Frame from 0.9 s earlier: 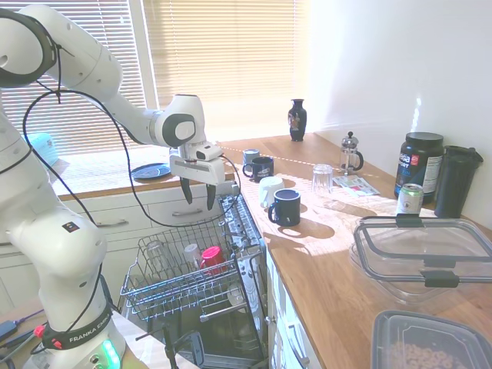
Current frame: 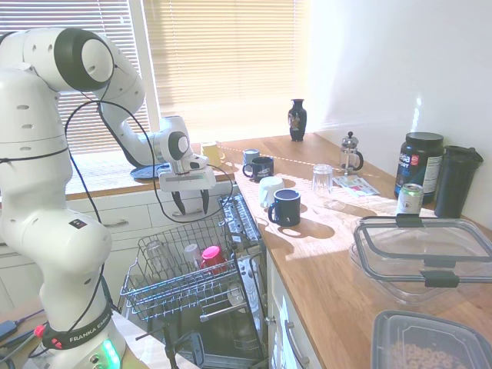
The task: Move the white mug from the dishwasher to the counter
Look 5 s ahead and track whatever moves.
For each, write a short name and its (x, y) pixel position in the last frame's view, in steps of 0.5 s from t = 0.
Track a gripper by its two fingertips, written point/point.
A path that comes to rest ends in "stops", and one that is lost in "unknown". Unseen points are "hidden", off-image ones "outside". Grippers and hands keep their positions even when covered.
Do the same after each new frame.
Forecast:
small white mug: (193, 256) (193, 256) (193, 256) (193, 256) (193, 256) (193, 256) (194, 257) (195, 257) (194, 258) (191, 248) (191, 219)
gripper: (206, 211)/(186, 212) (206, 222)/(187, 226) (203, 244)/(183, 249) (200, 251)/(181, 258) (205, 251)/(187, 258) (208, 257)/(190, 263) (209, 258)/(193, 263) (206, 263)/(196, 266) (197, 266)/(196, 266) (192, 256)/(192, 256) (186, 230)/(186, 230)

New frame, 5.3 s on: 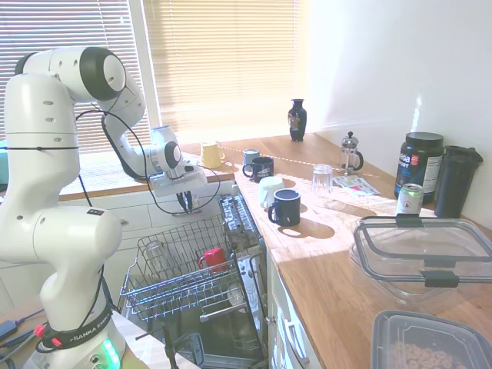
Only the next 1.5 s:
small white mug: (191, 201) (224, 175) (248, 176) (260, 184)
gripper: (190, 210)/(190, 210) (225, 177)/(225, 177) (242, 184)/(242, 184) (254, 193)/(254, 193)

